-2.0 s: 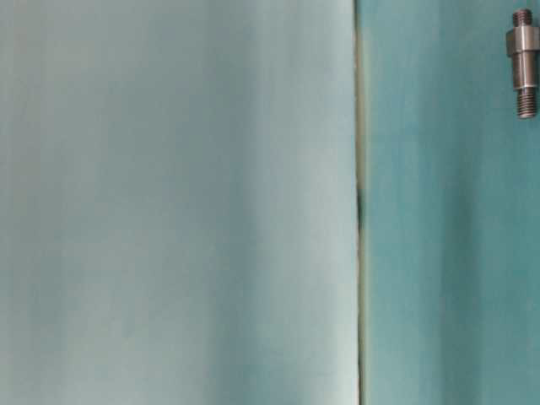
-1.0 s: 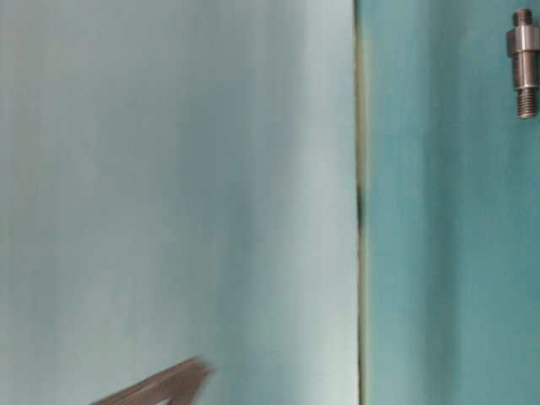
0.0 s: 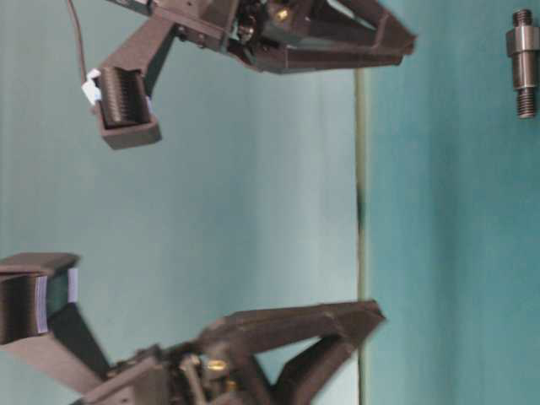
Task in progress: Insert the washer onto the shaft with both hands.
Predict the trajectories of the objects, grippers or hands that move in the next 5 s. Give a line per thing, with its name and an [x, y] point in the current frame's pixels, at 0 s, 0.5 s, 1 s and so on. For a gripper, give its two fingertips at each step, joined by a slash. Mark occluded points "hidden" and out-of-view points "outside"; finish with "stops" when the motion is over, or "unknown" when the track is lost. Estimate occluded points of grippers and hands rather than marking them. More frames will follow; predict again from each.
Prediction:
left gripper: [384, 317]/[375, 304] [484, 339]/[438, 315] [533, 341]/[492, 316] [538, 345]/[532, 319] [538, 344]/[538, 317] [538, 343]/[538, 316] [538, 341]/[538, 315] [538, 340]/[538, 315] [538, 338]/[538, 314] [538, 336]/[538, 314] [538, 326]/[538, 314]
right gripper: [414, 42]/[401, 58] [469, 34]/[424, 64] [512, 27]/[457, 56] [536, 23]/[479, 50] [538, 22]/[490, 48] [538, 26]/[495, 50] [538, 30]/[499, 53] [538, 35]/[504, 57] [538, 35]/[505, 57] [538, 34]/[506, 56] [538, 37]/[515, 54]

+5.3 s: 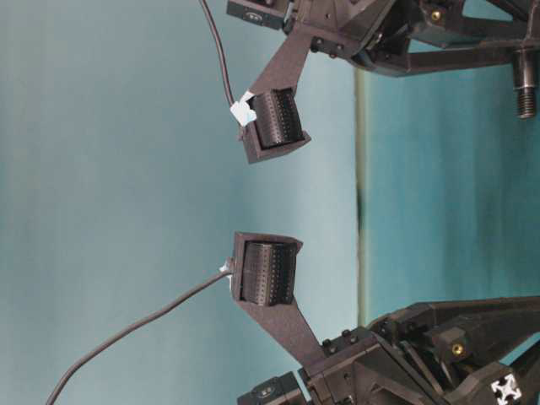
threaded steel shaft: [524, 62] [523, 64] [522, 66] [521, 66] [521, 66] [511, 62] [492, 55] [474, 49] [455, 45] [456, 45] [463, 55]
silver ring washer: hidden hidden hidden hidden hidden hidden hidden [463, 278] [384, 244] [366, 231] [376, 210]
left gripper: [538, 321]/[538, 314] [538, 321]/[538, 314] [538, 321]/[538, 314] [538, 321]/[538, 314] [538, 321]/[538, 314] [525, 310]/[521, 303] [499, 293]/[490, 285] [474, 276]/[458, 266] [391, 237]/[381, 234] [370, 220]/[363, 221] [380, 197]/[373, 200]
right gripper: [538, 39]/[521, 53] [538, 42]/[523, 53] [538, 44]/[525, 53] [538, 45]/[525, 54] [538, 45]/[525, 54] [531, 40]/[515, 49] [516, 31]/[500, 42] [500, 23]/[484, 34] [486, 21]/[470, 31] [488, 23]/[472, 32] [495, 36]/[479, 42]

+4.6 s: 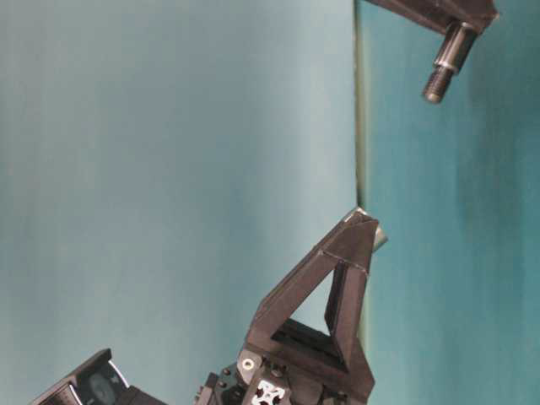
threaded steel shaft: [457, 46] [464, 57] [468, 66] [468, 75] [467, 83] [465, 88] [462, 93] [460, 97] [457, 102] stops
silver ring washer: [365, 230] [379, 206] [395, 190] [407, 172] [419, 155] [426, 146] [433, 136] [439, 129] [444, 116] [450, 107] [453, 106]
left gripper: [369, 219]/[362, 219] [382, 193]/[375, 196] [400, 175]/[392, 179] [412, 156]/[405, 161] [424, 137]/[418, 143] [430, 127]/[424, 134] [436, 118]/[431, 125] [442, 109]/[437, 117] [449, 94]/[443, 103] [454, 84]/[448, 93] [458, 83]/[449, 91]
right gripper: [489, 24]/[473, 32] [496, 38]/[480, 45] [501, 48]/[485, 55] [501, 58]/[485, 63] [501, 67]/[485, 71] [498, 72]/[482, 76] [495, 78]/[479, 81] [491, 82]/[476, 86] [488, 89]/[473, 92] stops

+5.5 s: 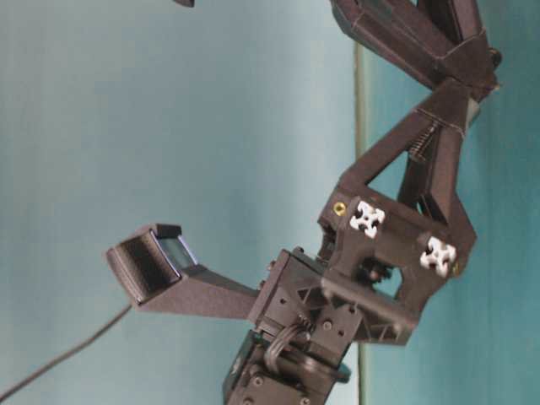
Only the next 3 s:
threaded steel shaft: [456, 104] [451, 109] [457, 106] [461, 105] [463, 104] stops
left gripper: [461, 84]/[448, 90] [485, 99]/[456, 106] [466, 204]/[432, 205] [433, 318]/[403, 302] [403, 362]/[380, 339] stops

